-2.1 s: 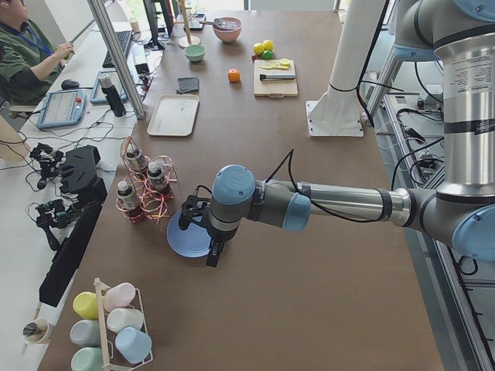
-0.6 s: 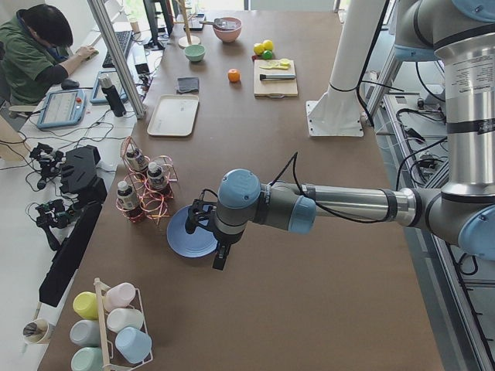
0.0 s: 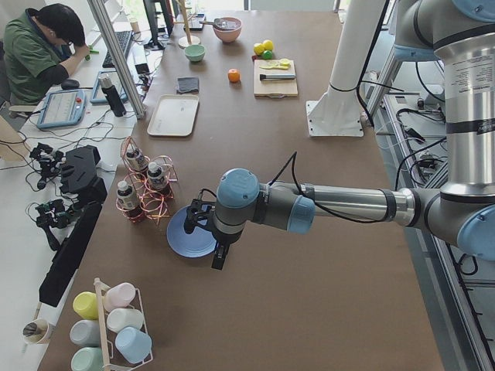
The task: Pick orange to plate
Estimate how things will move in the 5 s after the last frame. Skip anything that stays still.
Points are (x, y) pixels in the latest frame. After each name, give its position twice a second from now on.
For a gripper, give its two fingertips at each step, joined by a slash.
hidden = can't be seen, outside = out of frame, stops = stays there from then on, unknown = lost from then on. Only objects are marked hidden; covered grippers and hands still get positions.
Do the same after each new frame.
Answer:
robot's left gripper: (218, 264)/(225, 236) (213, 260)/(221, 233) (209, 256)/(218, 229) (201, 255)/(211, 229) (197, 260)/(207, 233) (197, 260)/(208, 233) (184, 265)/(195, 240) (192, 256)/(200, 233) (203, 261)/(209, 238) (206, 265)/(212, 244) (209, 257)/(210, 254)
robot's right gripper: (247, 1)/outside (246, 1)/outside (246, 0)/outside (245, 0)/outside outside (243, 1)/outside (242, 2)/outside (240, 2)/outside stops

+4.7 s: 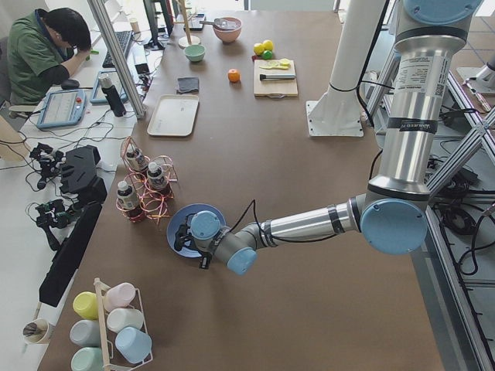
blue plate: (196, 230) (209, 225) (216, 195) (219, 149) (229, 121) (236, 109) (239, 112) (242, 113) stops
robot's left gripper: (208, 263)/(211, 248) (208, 252)/(208, 251) (205, 222)/(205, 221) (216, 173)/(216, 172) (230, 140)/(230, 139) (240, 125)/(240, 124) (245, 130)/(245, 130) (248, 127)/(248, 126) (243, 128)/(241, 120) (239, 130)/(237, 114) (238, 129)/(236, 114)
robot's right gripper: (237, 3)/outside (237, 3)/outside (237, 3)/outside (233, 10)/(234, 4) (225, 25)/(227, 19) (222, 42)/(225, 36) (224, 53)/(227, 46) (225, 56)/(228, 49) (226, 61)/(229, 53) (226, 73)/(229, 64) (231, 81)/(233, 73)

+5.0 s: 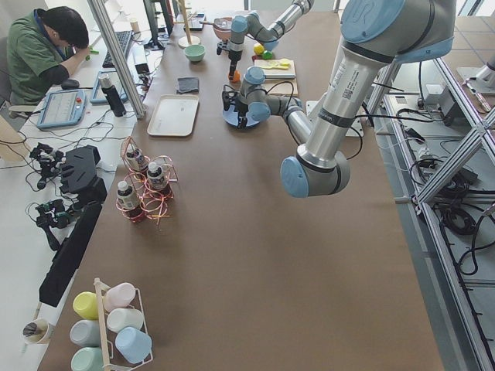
orange fruit: (234, 75) (234, 79) (234, 82) (236, 89) (239, 99) (243, 109) stops
robot's left gripper: (238, 129)/(236, 114) (238, 129)/(236, 114) (230, 144)/(232, 128) (229, 162)/(233, 144) (231, 178)/(235, 159) (231, 181)/(235, 162) (231, 183)/(235, 164) (221, 208)/(229, 188) (211, 245)/(225, 223) (229, 268)/(241, 242) (230, 271)/(241, 245)
robot's right gripper: (231, 81)/(233, 73) (229, 80)/(231, 73) (227, 81)/(229, 74) (235, 97)/(237, 90) (240, 111)/(241, 103) (240, 117)/(241, 107) (237, 102)/(239, 92) (236, 64)/(237, 54) (239, 25)/(238, 17) (248, 5)/outside (253, 1)/outside

